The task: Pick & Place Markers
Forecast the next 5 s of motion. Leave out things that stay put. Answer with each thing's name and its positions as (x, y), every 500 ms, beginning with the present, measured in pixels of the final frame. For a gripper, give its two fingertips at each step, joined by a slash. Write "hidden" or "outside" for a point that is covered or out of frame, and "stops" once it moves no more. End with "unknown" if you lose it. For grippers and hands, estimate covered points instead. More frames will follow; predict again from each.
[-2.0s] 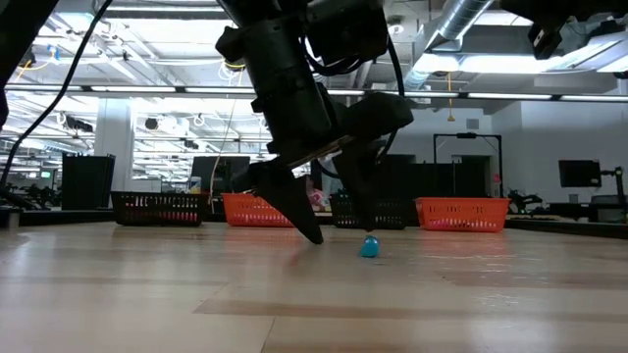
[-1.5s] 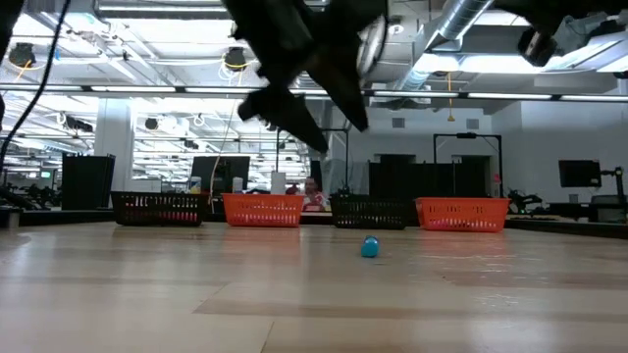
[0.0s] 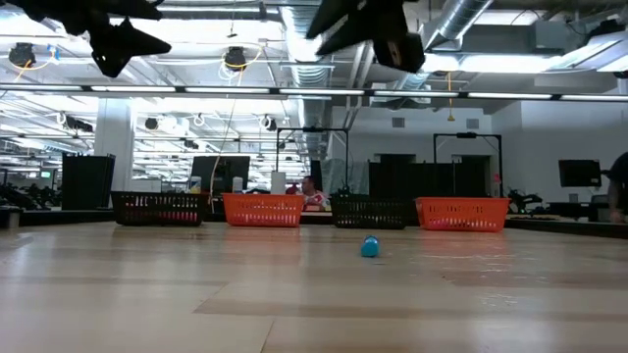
blue marker: (370, 246) (370, 246) (370, 246) (370, 246) (368, 246) (362, 246) (357, 246) (349, 231) (338, 193) (326, 154) hidden
robot's left gripper: (171, 47)/(162, 17) (168, 42)/(154, 13) (164, 28)/outside (148, 20)/outside (147, 20)/outside (146, 19)/outside (147, 21)/outside (147, 21)/outside (147, 21)/outside (147, 22)/outside (144, 39)/(122, 14)
robot's right gripper: (314, 38)/(319, 49) (326, 80)/(339, 96) (344, 115)/(383, 139) (343, 157)/(381, 174) (351, 171)/(386, 185) (343, 211)/(379, 222) (339, 258)/(376, 264) (359, 260)/(379, 262) (358, 246)/(362, 246) (320, 189)/(323, 190) (287, 10)/(288, 15)

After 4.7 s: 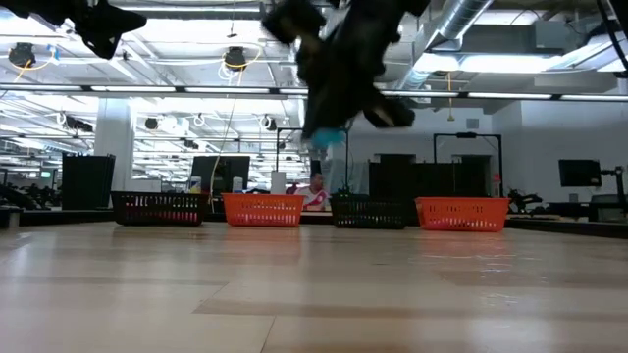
blue marker: (322, 139) hidden hidden (404, 95) (438, 129) (461, 158) hidden hidden hidden hidden hidden
robot's left gripper: (147, 23)/outside (143, 53)/(122, 30) (144, 49)/(122, 26) (152, 29)/(133, 5) (149, 42)/(135, 23) (154, 75)/(146, 60) (155, 84)/(149, 70) (155, 85)/(149, 69) (155, 84)/(149, 69) (157, 77)/(150, 59) (155, 69)/(144, 50)
robot's right gripper: (312, 144)/(314, 146) outside outside (401, 100)/(402, 101) (436, 127)/(437, 128) (457, 166)/(458, 166) (460, 202)/(461, 201) (447, 211)/(448, 211) (432, 195)/(438, 195) (441, 107)/(447, 112) (485, 52)/(485, 66)

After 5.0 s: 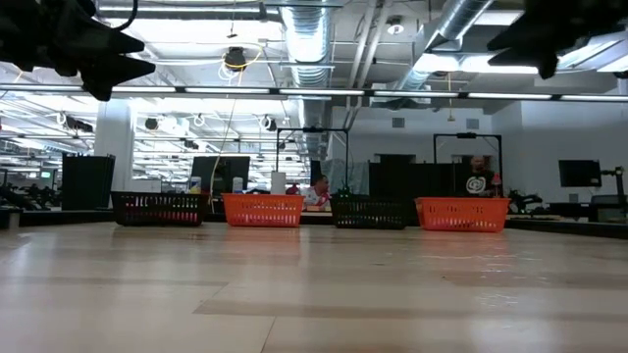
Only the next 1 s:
robot's right gripper: (485, 52)/(485, 66) (500, 64)/(494, 80) (494, 98)/(491, 112)

